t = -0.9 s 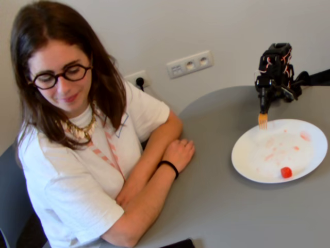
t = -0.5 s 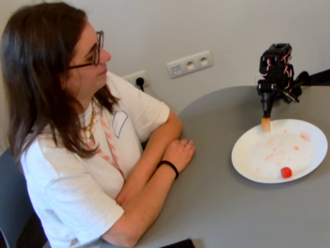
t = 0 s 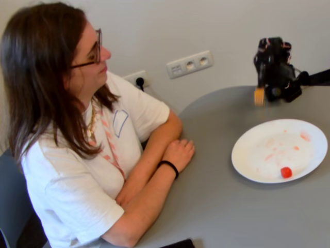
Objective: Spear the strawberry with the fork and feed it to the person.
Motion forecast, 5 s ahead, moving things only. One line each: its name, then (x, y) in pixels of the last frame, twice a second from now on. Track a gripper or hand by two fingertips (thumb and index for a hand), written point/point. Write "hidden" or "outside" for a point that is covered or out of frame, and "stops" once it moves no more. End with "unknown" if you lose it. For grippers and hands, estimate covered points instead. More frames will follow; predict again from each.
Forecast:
red strawberry piece: (286, 173) (286, 173) (286, 173) (287, 172) (290, 169) (284, 148) (251, 86) (201, 32) (150, 51) (128, 68) (128, 64)
small wooden fork: (260, 89) (259, 104) (276, 139) (286, 148) (287, 153) (280, 135) (251, 73) (210, 22) (163, 40) (141, 58) (141, 56)
black robot gripper: (260, 90)/(260, 86) (260, 106)/(259, 103) (276, 140)/(276, 141) (287, 149)/(287, 151) (288, 153)/(288, 155) (281, 137)/(280, 137) (252, 75)/(250, 73) (208, 25)/(206, 21) (161, 46)/(158, 41) (139, 64)/(136, 59) (137, 61)/(135, 56)
hand of operator on the right: outside outside outside outside outside outside outside outside (320, 43)/(305, 34) (324, 34)/(310, 24) (323, 35)/(309, 25)

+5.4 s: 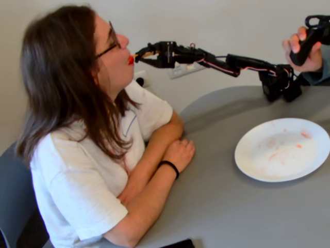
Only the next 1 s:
small wooden fork: (142, 55) (165, 39) (178, 29)
black robot gripper: (137, 59)/(135, 54) (162, 43)/(160, 38) (177, 34)/(175, 29)

